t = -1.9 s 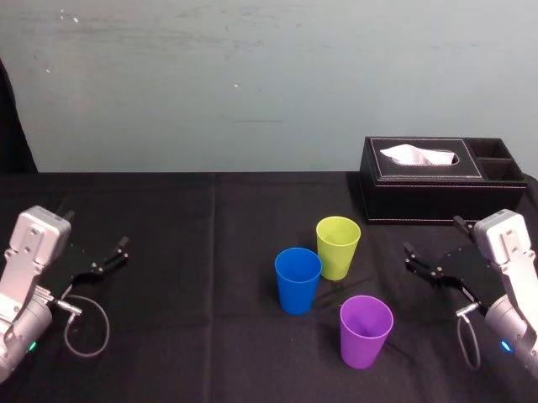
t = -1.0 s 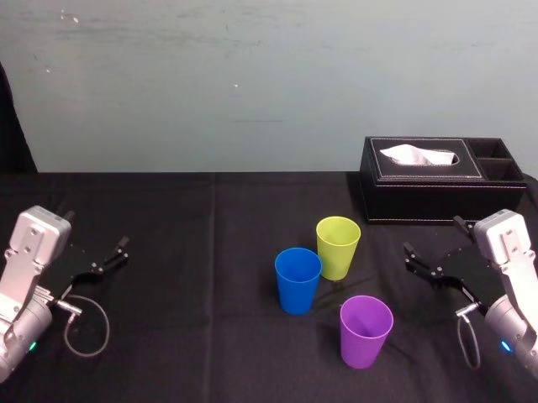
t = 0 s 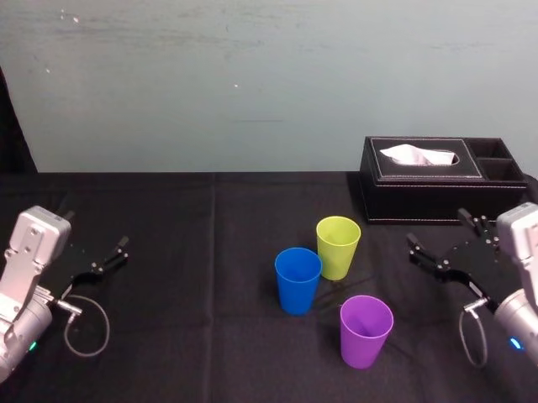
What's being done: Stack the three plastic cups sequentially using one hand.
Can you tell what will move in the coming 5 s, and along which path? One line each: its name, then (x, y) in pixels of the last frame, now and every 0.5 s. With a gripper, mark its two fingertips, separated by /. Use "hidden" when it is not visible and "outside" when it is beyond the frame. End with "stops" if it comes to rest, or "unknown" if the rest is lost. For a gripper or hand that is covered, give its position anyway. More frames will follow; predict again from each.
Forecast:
purple plastic cup: (366, 331) (366, 331) (366, 331) (366, 331) (366, 331) (366, 331) (366, 331) (363, 323) (361, 315) (359, 288) (363, 236)
right gripper: (409, 236)/(461, 212) (410, 300)/(457, 271) (401, 363)/(442, 325) (372, 359)/(410, 317) (355, 360)/(391, 320) (341, 351)/(377, 315) (342, 351)/(378, 315) (343, 341)/(377, 309) (343, 332)/(376, 303) (343, 304)/(376, 277) (346, 249)/(379, 225)

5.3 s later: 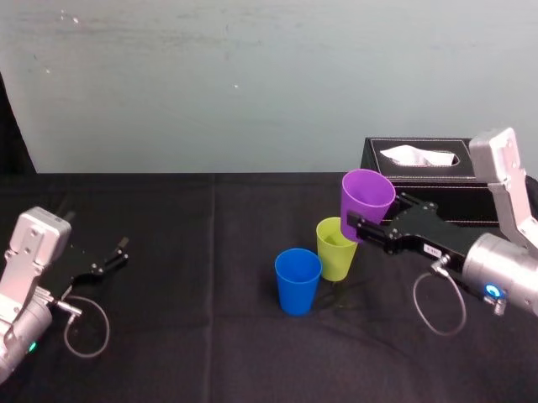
purple plastic cup: (366, 205) (359, 205) (353, 204) (346, 204) (343, 215) (339, 236) (338, 241) stops
right gripper: (348, 217)/(382, 194) (342, 216)/(375, 194) (337, 215)/(368, 194) (331, 214)/(361, 194) (328, 226)/(357, 205) (325, 228)/(358, 207) (327, 232)/(363, 208) (331, 237)/(369, 211) (325, 272)/(364, 241) (313, 309)/(352, 274) (300, 318)/(338, 282)

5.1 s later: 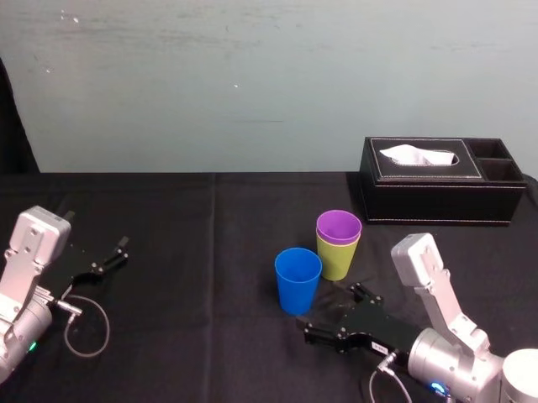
blue plastic cup: (298, 280) (298, 280) (298, 280) (297, 279) (297, 278) (297, 278) (297, 277) (296, 274) (301, 260) (319, 236) (337, 212)
right gripper: (298, 320)/(335, 284) (290, 310)/(328, 276) (282, 304)/(319, 272) (280, 300)/(318, 268) (278, 295)/(316, 264) (274, 289)/(313, 260) (275, 287)/(312, 260) (276, 284)/(310, 258) (282, 270)/(315, 245) (299, 246)/(333, 221) (316, 221)/(350, 197)

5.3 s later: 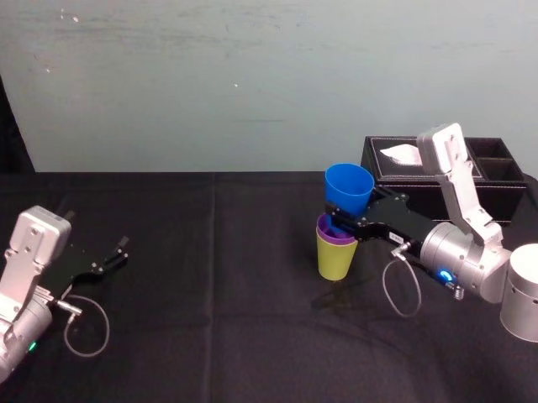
blue plastic cup: (347, 197) (345, 208) (344, 212) (340, 228) (339, 236) stops
right gripper: (326, 206)/(361, 183) (325, 217)/(359, 194) (324, 220)/(357, 198) (321, 222)/(359, 198) (351, 217)/(397, 197) (395, 215)/(448, 203) (402, 241)/(455, 232) stops

